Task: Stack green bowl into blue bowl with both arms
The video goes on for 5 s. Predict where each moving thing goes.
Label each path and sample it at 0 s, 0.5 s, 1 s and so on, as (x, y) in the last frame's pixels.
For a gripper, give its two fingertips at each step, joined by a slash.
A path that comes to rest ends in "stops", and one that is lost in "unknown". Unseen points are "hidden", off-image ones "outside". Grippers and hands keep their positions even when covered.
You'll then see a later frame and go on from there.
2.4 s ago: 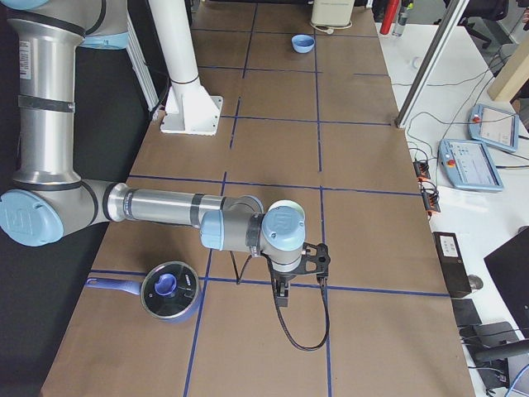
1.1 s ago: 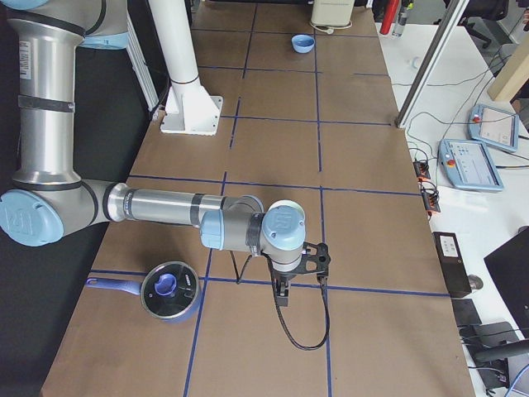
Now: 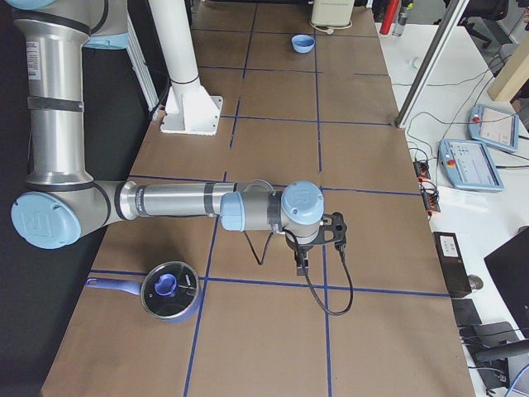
green bowl: hidden hidden (286, 217) (286, 217) (286, 216) (292, 198) (305, 167) (317, 136) (316, 131) (316, 126) (316, 123)
robot's left gripper: outside outside outside outside outside outside outside outside (303, 6)/(302, 11) (303, 24)/(303, 29) (302, 35)/(302, 39)
robot's right gripper: (300, 236)/(302, 266) (296, 227)/(298, 255) (290, 217)/(288, 241) (283, 223)/(280, 245) (284, 223)/(281, 239) (284, 225)/(284, 226) (302, 188)/(302, 189) (309, 154)/(309, 155) (310, 148)/(310, 149) (309, 143)/(309, 144) (308, 141)/(308, 142)

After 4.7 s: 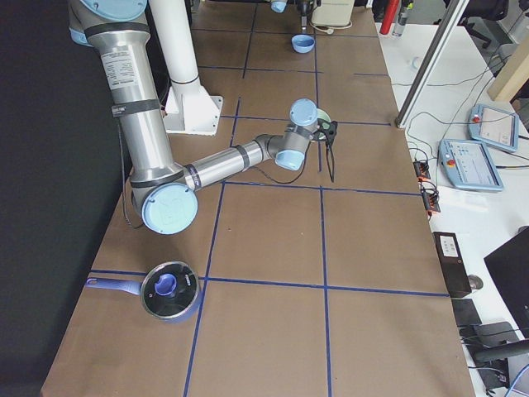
green bowl: (316, 123) (316, 123) (316, 123) (316, 122) (316, 121) (315, 120) (312, 118) (304, 114) (297, 110) (292, 104) (289, 100)
blue bowl: (303, 44) (308, 47) (313, 50) (316, 65) (311, 89) (296, 103) (288, 111) stops
robot's left gripper: (303, 30)/(303, 34) (301, 39)/(301, 42) (306, 43)/(306, 44) (315, 62)/(315, 63) (304, 88)/(305, 88) (287, 104)/(287, 105) (283, 105)/(285, 106) (281, 89)/(285, 95) (286, 66)/(288, 73) (289, 53)/(292, 60) (289, 46)/(292, 52)
robot's right gripper: (309, 141)/(308, 142) (308, 141)/(308, 142) (309, 141)/(308, 142) (309, 141)/(308, 142) (309, 139)/(308, 140) (308, 138)/(308, 139) (308, 138)/(308, 139) (303, 137)/(303, 138) (293, 131)/(293, 132) (290, 116)/(290, 117) (286, 114)/(286, 115)

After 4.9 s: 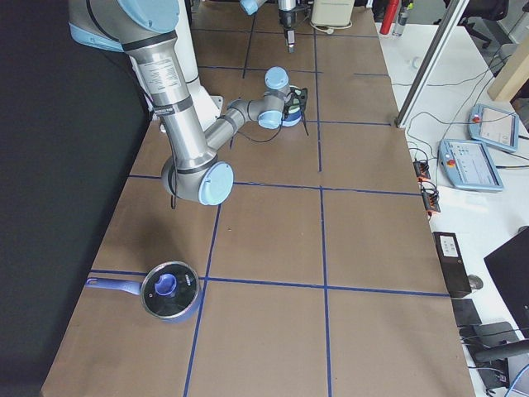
green bowl: (289, 98) (288, 106) (288, 112) stops
robot's left gripper: (288, 47)/(291, 53) (289, 45)/(292, 51) (289, 44)/(292, 51) (292, 39)/(295, 46) (301, 19)/(300, 29) outside/(305, 7) outside outside stops
robot's right gripper: (287, 114)/(287, 114) (285, 113)/(285, 115) (289, 105)/(287, 121) (301, 112)/(298, 130) (308, 134)/(310, 150) (314, 176)/(322, 194) (305, 214)/(313, 237) (300, 236)/(304, 261) (295, 260)/(297, 289) (293, 266)/(294, 297) (291, 264)/(290, 294)

